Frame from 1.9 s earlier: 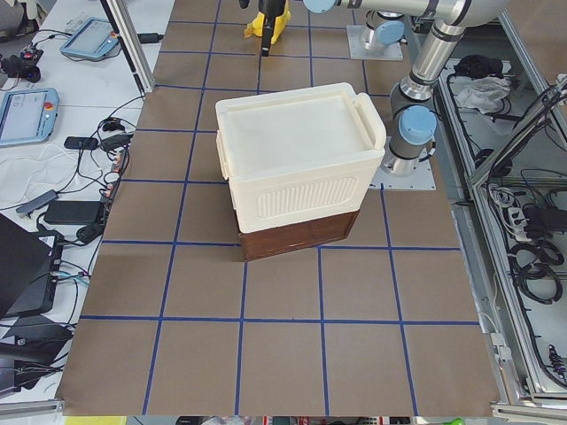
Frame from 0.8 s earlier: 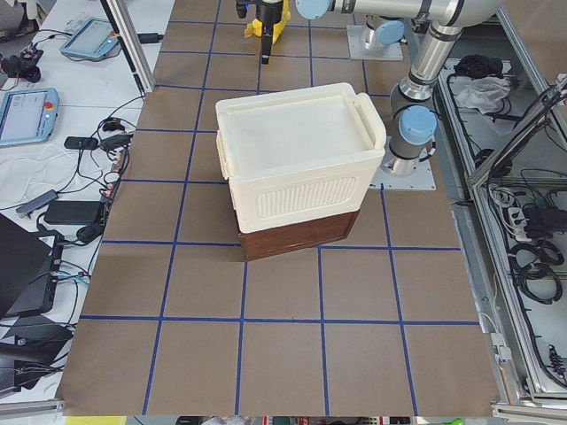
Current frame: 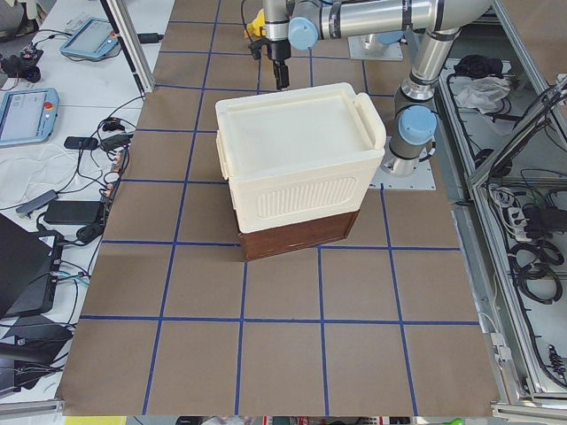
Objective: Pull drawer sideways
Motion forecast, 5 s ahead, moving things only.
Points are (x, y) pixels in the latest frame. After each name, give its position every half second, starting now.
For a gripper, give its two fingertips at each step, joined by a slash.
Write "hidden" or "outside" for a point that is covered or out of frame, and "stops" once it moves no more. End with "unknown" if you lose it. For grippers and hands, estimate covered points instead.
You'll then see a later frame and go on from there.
black robot gripper: (280, 89)/(286, 87) (281, 109)/(290, 107) (277, 120)/(286, 118) (273, 130)/(283, 129) (271, 137)/(280, 136) (269, 143)/(279, 141) (268, 145)/(278, 143) stops

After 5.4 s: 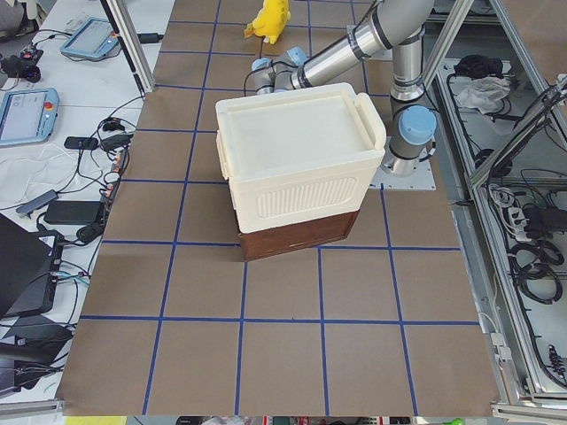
black robot gripper: (272, 145)/(275, 144) (272, 145)/(275, 144) (272, 145)/(275, 144) (272, 145)/(274, 144) (271, 145)/(274, 144) (271, 143)/(274, 142) (270, 140)/(273, 139) (270, 136)/(272, 135) (269, 133)/(272, 132) stops

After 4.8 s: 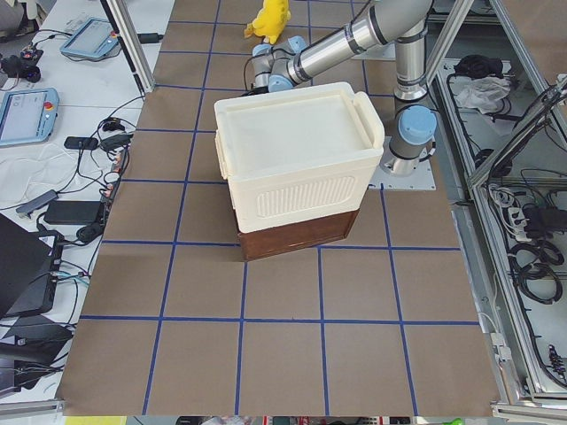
black robot gripper: (268, 132)/(271, 131) (268, 129)/(271, 129) (268, 127)/(271, 126) (268, 125)/(271, 124) (268, 123)/(272, 122) (268, 121)/(273, 120) (267, 120)/(274, 119) (266, 112)/(274, 110) (265, 91)/(271, 89) (266, 75)/(270, 73) (267, 60)/(269, 56)

